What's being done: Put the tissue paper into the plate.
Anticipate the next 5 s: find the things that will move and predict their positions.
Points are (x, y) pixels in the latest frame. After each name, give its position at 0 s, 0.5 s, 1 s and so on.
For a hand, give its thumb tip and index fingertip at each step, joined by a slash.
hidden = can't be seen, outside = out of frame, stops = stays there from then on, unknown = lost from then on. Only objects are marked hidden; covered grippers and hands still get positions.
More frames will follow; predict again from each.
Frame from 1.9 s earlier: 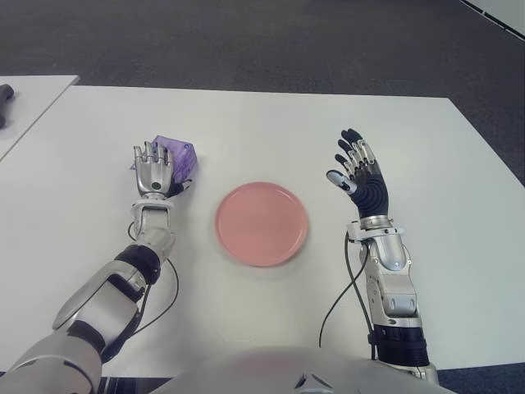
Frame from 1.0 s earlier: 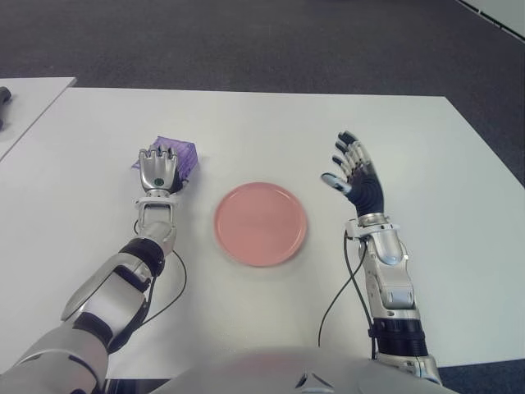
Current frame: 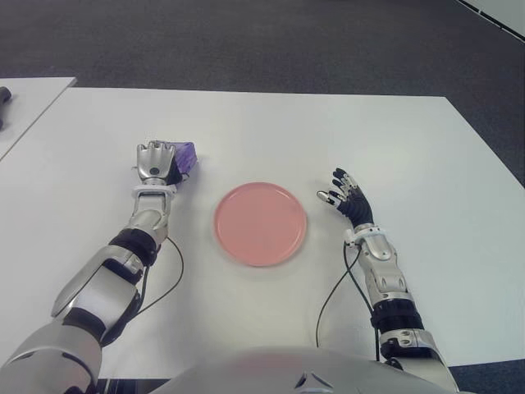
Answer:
purple tissue pack: (168, 163) (166, 162) (163, 161) (168, 149) (184, 173) (181, 205) (169, 218) stops
left robot hand: (188, 175)/(172, 147) (186, 174)/(170, 146) (182, 173)/(167, 145) (191, 160)/(175, 128) (229, 155)/(215, 118) (258, 168)/(251, 128) (277, 191)/(279, 154) (277, 207)/(285, 173) (266, 204)/(273, 170) (260, 197)/(258, 153) (238, 206)/(232, 157)
right robot hand: (317, 194)/(337, 169) (316, 198)/(337, 171) (314, 197)/(336, 171) (315, 196)/(337, 170) (316, 193)/(337, 167) (316, 187)/(339, 161) (318, 185)/(346, 155) (316, 179)/(344, 146) (316, 177)/(345, 144) (316, 176)/(345, 144) (313, 185)/(341, 154)

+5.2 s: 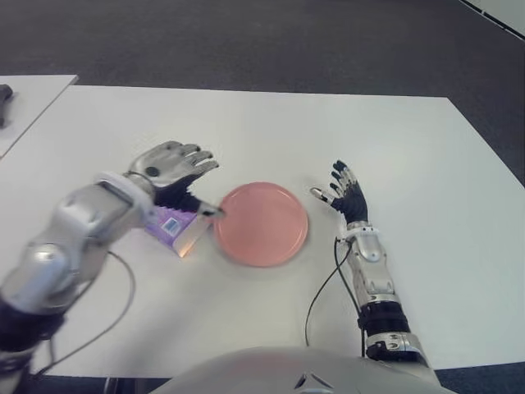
left robot hand: (225, 214)/(218, 165) (178, 235)/(187, 183) (133, 239)/(147, 189) (110, 241)/(125, 190) (114, 237)/(127, 188) (136, 227)/(145, 181) (148, 222)/(157, 172) (148, 223)/(157, 174) (145, 220)/(152, 171) (135, 219)/(148, 169) (132, 219)/(148, 169)
right robot hand: (311, 190)/(339, 162) (313, 193)/(337, 165) (313, 190)/(337, 162) (309, 190)/(333, 162) (309, 192)/(333, 163) (322, 188)/(348, 160) (314, 181)/(342, 151) (313, 179)/(342, 150) stops

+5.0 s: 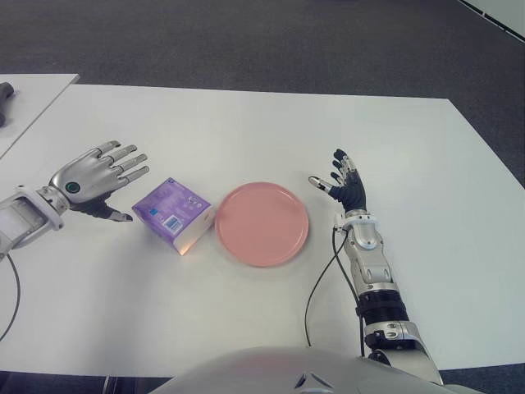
left robot hand: (132, 219)/(148, 169) (144, 222)/(164, 167) (156, 242)/(183, 187) (160, 251)/(189, 196) (159, 258)/(190, 205) (158, 253)/(188, 201) (162, 249)/(192, 199) (165, 243)/(192, 194) (169, 240)/(195, 191) stops

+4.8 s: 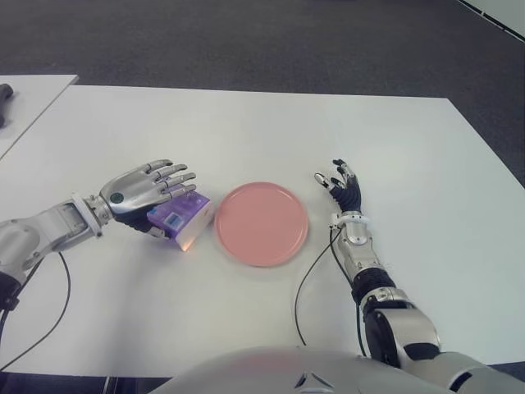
purple tissue pack: (175, 213) (174, 215) (171, 216) (166, 217) (163, 218) (162, 218) (162, 218) (161, 218) (161, 218) (163, 216) (166, 215)
left robot hand: (170, 236)/(195, 187) (168, 240)/(195, 193) (165, 242)/(192, 197) (160, 243)/(187, 196) (155, 242)/(182, 195) (150, 239)/(178, 192) (145, 236)/(173, 190) (139, 234)/(168, 189) (135, 235)/(165, 191) (141, 235)/(169, 192) (148, 237)/(172, 192)

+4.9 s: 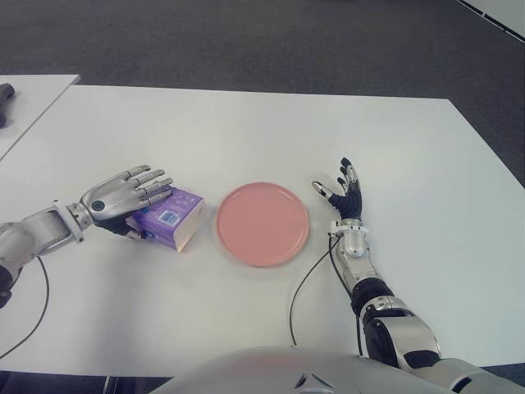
purple tissue pack: (165, 215) (171, 214) (174, 215) (177, 213) (181, 206) (183, 204) (187, 166) (204, 117) (233, 138) (265, 177) (272, 205)
left robot hand: (146, 236)/(171, 192) (155, 238)/(176, 192) (161, 237)/(179, 192) (167, 232)/(179, 193) (173, 225)/(180, 190) (175, 223)/(181, 189) (180, 188)/(179, 150) (198, 146)/(191, 94) (224, 163)/(223, 114) (251, 195)/(259, 153) (257, 217)/(273, 184)

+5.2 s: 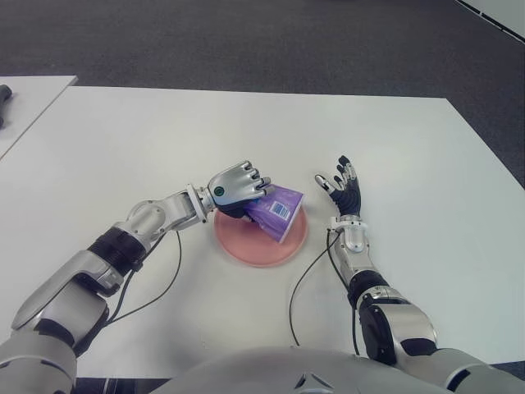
purple tissue pack: (270, 209) (269, 209) (266, 211) (265, 213) (263, 217) stops
left robot hand: (255, 220)/(272, 190) (254, 219)/(274, 190) (251, 219)/(271, 191) (255, 226)/(270, 190) (258, 232)/(267, 193) (261, 230)/(280, 190) (259, 204)/(276, 160) (229, 134)/(222, 103) (206, 95)/(183, 75) (202, 113)/(178, 98) (219, 149)/(198, 134)

